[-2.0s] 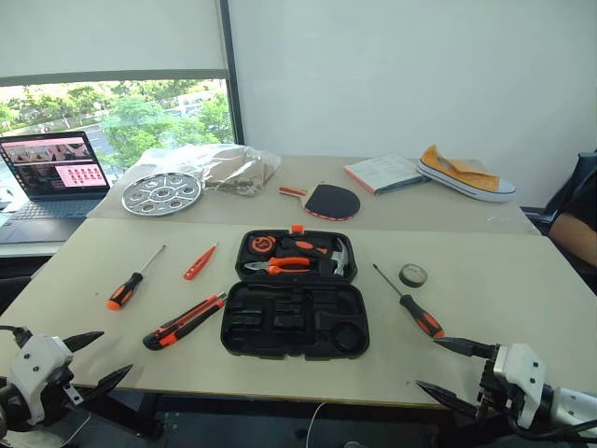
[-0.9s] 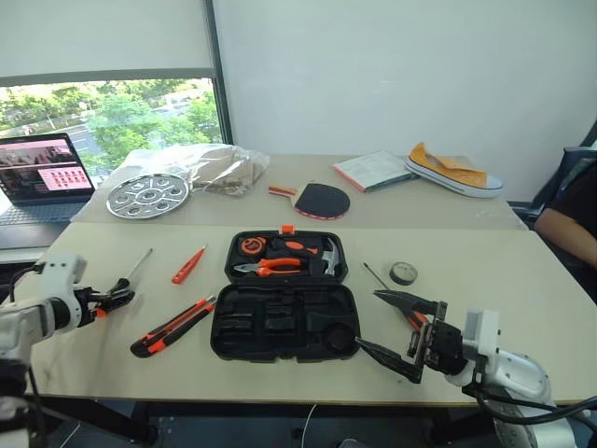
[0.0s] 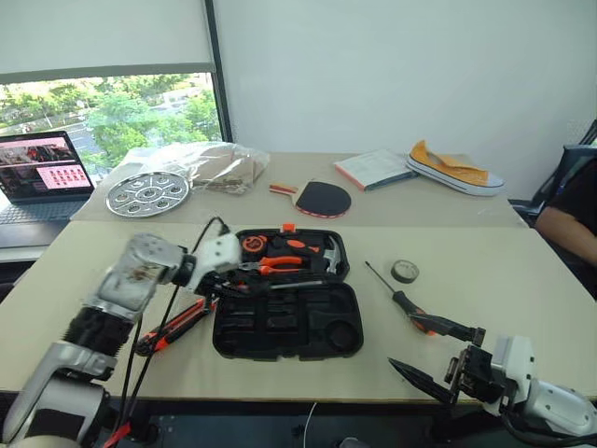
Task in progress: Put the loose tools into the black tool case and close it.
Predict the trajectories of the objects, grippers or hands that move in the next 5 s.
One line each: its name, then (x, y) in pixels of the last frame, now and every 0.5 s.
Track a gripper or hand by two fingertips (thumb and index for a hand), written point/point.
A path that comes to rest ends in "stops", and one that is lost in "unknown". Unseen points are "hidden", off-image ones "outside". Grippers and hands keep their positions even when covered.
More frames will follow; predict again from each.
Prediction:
black and orange screwdriver: (407, 305) (414, 307) (416, 307) (416, 307) (417, 309) (410, 306) (415, 302) (402, 285) (328, 298) (311, 301) (311, 303)
orange voltage tester pen: (189, 264) (198, 262) (201, 261) (201, 261) (206, 262) (197, 264) (199, 263) (198, 262) (192, 263) (190, 263) (187, 264)
orange and black utility knife: (175, 327) (183, 322) (186, 320) (186, 320) (190, 319) (181, 322) (184, 322) (183, 322) (178, 324) (176, 324) (173, 325)
left gripper: (258, 287)/(257, 294) (267, 292)/(264, 299) (271, 288)/(267, 296) (283, 283)/(276, 292) (279, 288)/(276, 294) (186, 296)/(195, 334) (190, 301)/(201, 341) (193, 301)/(204, 340) (196, 307)/(208, 346) stops
right gripper: (409, 315)/(388, 357) (412, 313)/(390, 354) (409, 315)/(384, 355) (409, 317)/(384, 358) (411, 317)/(387, 355) (499, 353)/(459, 372) (451, 322)/(433, 333) (408, 289)/(404, 298) (337, 292)/(337, 306) (320, 292)/(321, 309) (318, 288)/(317, 301)
human hand on the left: outside outside outside outside outside outside outside (21, 257)/(30, 262) outside (5, 211)/(14, 207) (4, 211)/(13, 209)

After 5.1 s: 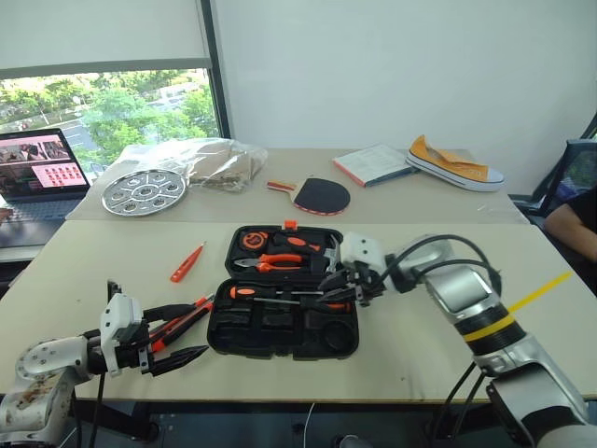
orange voltage tester pen: (187, 264) (188, 263) (190, 263) (194, 260) (200, 255) (206, 249) (236, 270) (261, 304) (251, 308) (257, 311) (259, 311)
left gripper: (197, 308)/(209, 347) (196, 306)/(208, 344) (137, 314)/(160, 340) (90, 318)/(122, 331) (141, 287)/(161, 297) (192, 256)/(201, 263) (226, 268)/(229, 279) (252, 298)/(251, 313) (245, 298)/(240, 315) (259, 287)/(252, 319) (260, 292)/(255, 305)
right gripper: (318, 287)/(316, 300) (302, 295)/(299, 301) (338, 283)/(328, 304) (376, 271)/(358, 306) (378, 267)/(360, 303) (381, 263)/(361, 299) (380, 270)/(361, 309) (377, 279)/(359, 320) (377, 281)/(359, 322) (375, 284)/(357, 325) (375, 286)/(358, 327)
human hand on the left: (4, 211)/(13, 210) (51, 219)/(68, 216) outside outside outside outside outside outside outside outside outside

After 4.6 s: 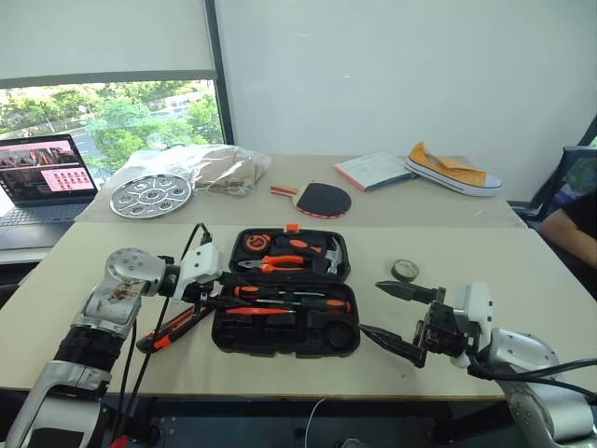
orange and black utility knife: (176, 325) (178, 324) (179, 324) (177, 325) (179, 324) (180, 323) (175, 323) (212, 316) (249, 318) (266, 330) (269, 335)
left gripper: (258, 283)/(252, 304) (260, 294)/(256, 305) (261, 305)/(258, 309) (254, 304)/(252, 309) (139, 325)/(160, 337) (116, 311)/(141, 340) (165, 305)/(180, 329) (215, 306)/(222, 327) (248, 308)/(252, 333) (261, 320)/(266, 344) (269, 318)/(269, 338)
right gripper: (375, 284)/(358, 325) (375, 287)/(358, 327) (375, 288)/(358, 328) (376, 292)/(359, 331) (375, 296)/(359, 338) (371, 298)/(355, 343) (368, 298)/(352, 345) (369, 300)/(353, 347) (371, 301)/(355, 347) (373, 301)/(356, 346) (374, 299)/(357, 343)

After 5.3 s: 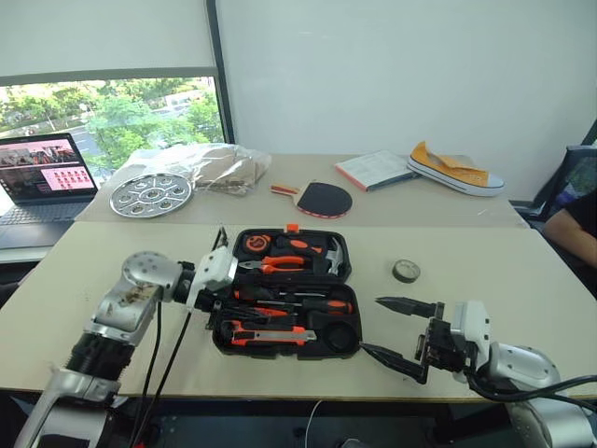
roll of black tape: (406, 271) (408, 272) (409, 274) (407, 273) (404, 272) (406, 274) (409, 276) (401, 286) (377, 309) (353, 333) (346, 344)
left gripper: (268, 315)/(266, 320) (277, 321)/(274, 326) (279, 324)/(276, 329) (274, 324)/(272, 328) (188, 287)/(201, 320) (198, 288)/(209, 323) (209, 289)/(217, 326) (214, 291)/(221, 331) (216, 296)/(222, 336) (218, 301)/(223, 341) (217, 300)/(223, 332)
right gripper: (375, 300)/(359, 343) (377, 303)/(360, 345) (380, 304)/(363, 346) (409, 303)/(388, 341) (458, 297)/(428, 326) (437, 288)/(416, 310) (416, 279)/(404, 293) (393, 283)/(388, 294) (368, 305)/(368, 320) (344, 328)/(347, 346) (340, 325)/(342, 344)

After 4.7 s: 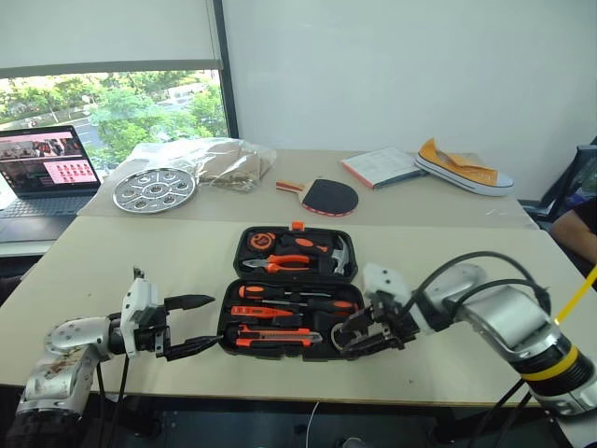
black and orange screwdriver: (275, 292) (272, 300) (269, 309) (267, 318) (266, 316) (266, 315) (265, 315) (268, 310) (276, 299) hidden hidden
black and orange screwdriver: (318, 304) (316, 314) (315, 324) (314, 334) (313, 332) (312, 330) (312, 330) (313, 322) (320, 307) hidden hidden
orange voltage tester pen: (263, 312) (259, 321) (255, 330) (252, 342) (251, 339) (251, 337) (251, 336) (254, 330) (264, 318) hidden hidden
orange and black utility knife: (277, 337) (273, 348) (270, 359) (267, 371) (265, 369) (264, 367) (265, 366) (268, 358) (277, 343) hidden hidden
roll of black tape: (347, 338) (345, 349) (344, 360) (343, 372) (341, 369) (340, 368) (339, 366) (342, 356) (351, 337) hidden hidden
black tool case: (293, 296) (290, 305) (288, 313) (286, 323) (285, 321) (284, 319) (283, 318) (286, 313) (296, 301) (299, 328) (298, 332)
left gripper: (215, 299)/(223, 337) (219, 301)/(223, 328) (222, 303)/(222, 320) (222, 308)/(220, 315) (224, 294)/(222, 300) (228, 285)/(227, 290) (229, 283)/(228, 288) (224, 280)/(223, 285) (223, 276)/(222, 282) (207, 297)/(216, 324) (230, 288)/(231, 298)
right gripper: (339, 330)/(340, 353) (342, 321)/(343, 338) (345, 312)/(346, 324) (348, 308)/(350, 315) (343, 295)/(343, 301) (340, 285)/(340, 290) (342, 280)/(342, 286) (349, 276)/(349, 282) (366, 268)/(362, 275) (379, 293)/(373, 323) (368, 356)/(366, 366)

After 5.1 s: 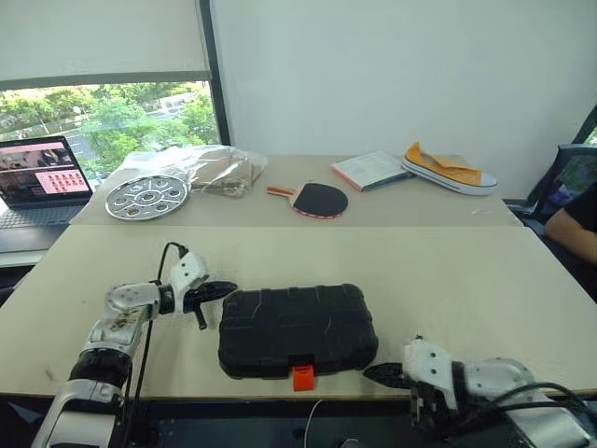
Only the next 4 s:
black tool case: (298, 332) (287, 313) (287, 311) (287, 310) (284, 309) stops
left gripper: (237, 285)/(235, 289) (226, 307)/(225, 314) (253, 293)/(252, 299) (278, 283)/(277, 287) (278, 283)/(277, 287) (280, 285)/(279, 289) (280, 286)/(279, 290) stops
right gripper: (364, 371)/(364, 374) (342, 317)/(342, 322) (336, 334)/(337, 339) (321, 348)/(323, 353) (315, 335)/(316, 340) (318, 332)/(319, 336) (318, 327)/(319, 331) (316, 330)/(317, 334) (314, 333)/(315, 337)

